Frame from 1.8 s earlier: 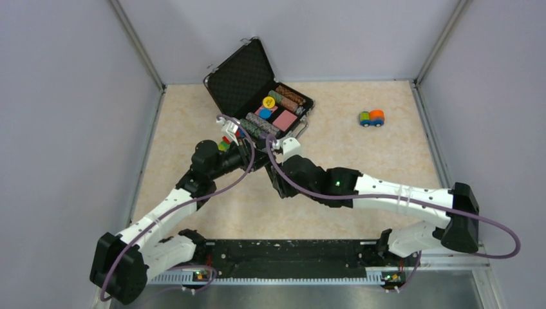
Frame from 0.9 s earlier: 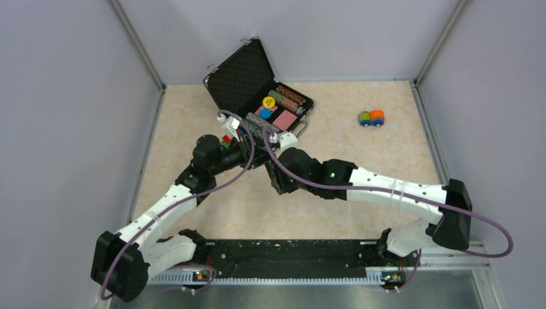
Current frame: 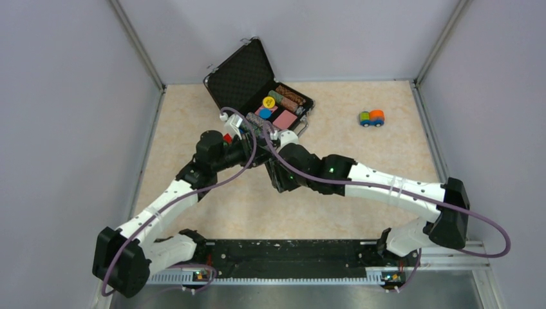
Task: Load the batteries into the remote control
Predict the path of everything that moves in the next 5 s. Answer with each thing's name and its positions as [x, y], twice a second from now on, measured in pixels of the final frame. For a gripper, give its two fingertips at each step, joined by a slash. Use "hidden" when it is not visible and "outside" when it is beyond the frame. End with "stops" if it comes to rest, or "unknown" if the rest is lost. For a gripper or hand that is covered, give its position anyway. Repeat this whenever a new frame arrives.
black remote control: [273, 171] [273, 170] [274, 169] [276, 169] [278, 170] [279, 171] [279, 164] [278, 153] [277, 146] [278, 144] [277, 141]
robot's left gripper: [273, 155]/[276, 155] [274, 155]/[276, 155] [274, 155]/[277, 154] [279, 158]/[281, 157] [281, 159]/[283, 158] [282, 161]/[283, 160] [280, 157]/[282, 155] [278, 142]/[279, 140] [276, 135]/[277, 132] stops
robot's right gripper: [275, 181]/[283, 177] [274, 182]/[283, 178] [274, 181]/[284, 178] [273, 183]/[284, 180] [271, 182]/[284, 179] [269, 173]/[287, 171] [280, 161]/[298, 166] [286, 153]/[300, 163] [284, 149]/[296, 159] [283, 148]/[293, 156] [282, 144]/[289, 149]

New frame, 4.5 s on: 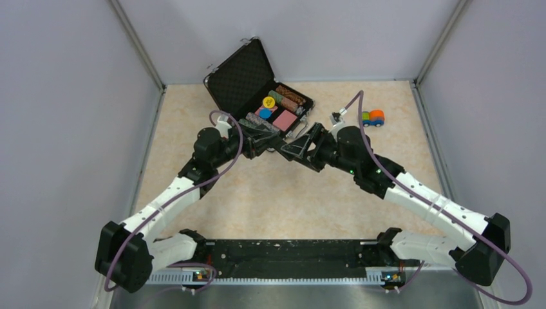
black remote control: [278, 144] [277, 140] [275, 136] [274, 133] [273, 131] [274, 133] [276, 141] [276, 145] [276, 147] [273, 146] [271, 148]
robot's left gripper: [277, 136]/[277, 133] [275, 134]/[275, 130] [274, 131]/[273, 127] [272, 125]/[271, 122] [272, 123]/[271, 120] [278, 122]/[278, 119] [280, 131]/[280, 127] [280, 135]/[280, 132] [280, 137]/[280, 134] [276, 138]/[276, 135] [274, 139]/[273, 135]
robot's right gripper: [283, 148]/[293, 156] [282, 143]/[288, 148] [280, 140]/[282, 142] [279, 134]/[280, 136] [277, 133]/[279, 135] [272, 137]/[273, 139] [269, 141]/[271, 144] [270, 145]/[275, 150] [276, 141]/[286, 152] [275, 137]/[285, 147] [269, 136]/[280, 144]

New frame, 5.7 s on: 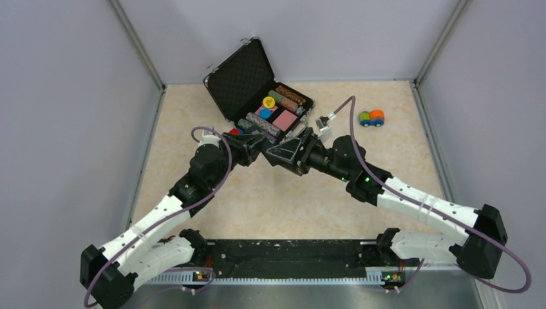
black remote control: [266, 146] [266, 144] [265, 145] [263, 154] [264, 154] [265, 152] [266, 151] [266, 150] [269, 160] [278, 161] [307, 153]
robot's left gripper: [266, 137]/[266, 134] [267, 140]/[267, 137] [261, 143]/[260, 139] [265, 137]/[265, 136] [266, 141]/[266, 139] [265, 140]/[265, 136] [268, 141]/[267, 138] [267, 140]/[266, 137] [272, 146]/[272, 143] [285, 145]/[286, 144] [282, 146]/[288, 144]
robot's right gripper: [268, 150]/[274, 159] [268, 161]/[268, 162] [271, 158]/[271, 159] [268, 165]/[268, 166] [265, 147]/[270, 152] [260, 151]/[266, 155] [259, 150]/[263, 152] [256, 147]/[263, 152] [271, 157]/[280, 159] [266, 176]/[273, 173] [274, 175]/[275, 175]

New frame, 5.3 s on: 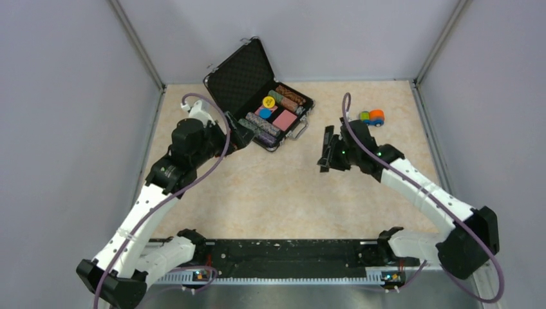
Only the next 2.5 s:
black remote control: [327, 149] [358, 151] [374, 160] [376, 165] stops
robot's left gripper: [237, 141]/[256, 132] [229, 152]/[249, 143] [229, 152]/[250, 144] [227, 154]/[248, 145] [195, 169]/[217, 159] [175, 184]/[197, 174]
robot's right gripper: [319, 163]/[322, 163] [374, 161]/[377, 161] [382, 168]/[385, 166] [372, 175]/[384, 171] [364, 145]/[394, 150] [415, 155]/[444, 169]

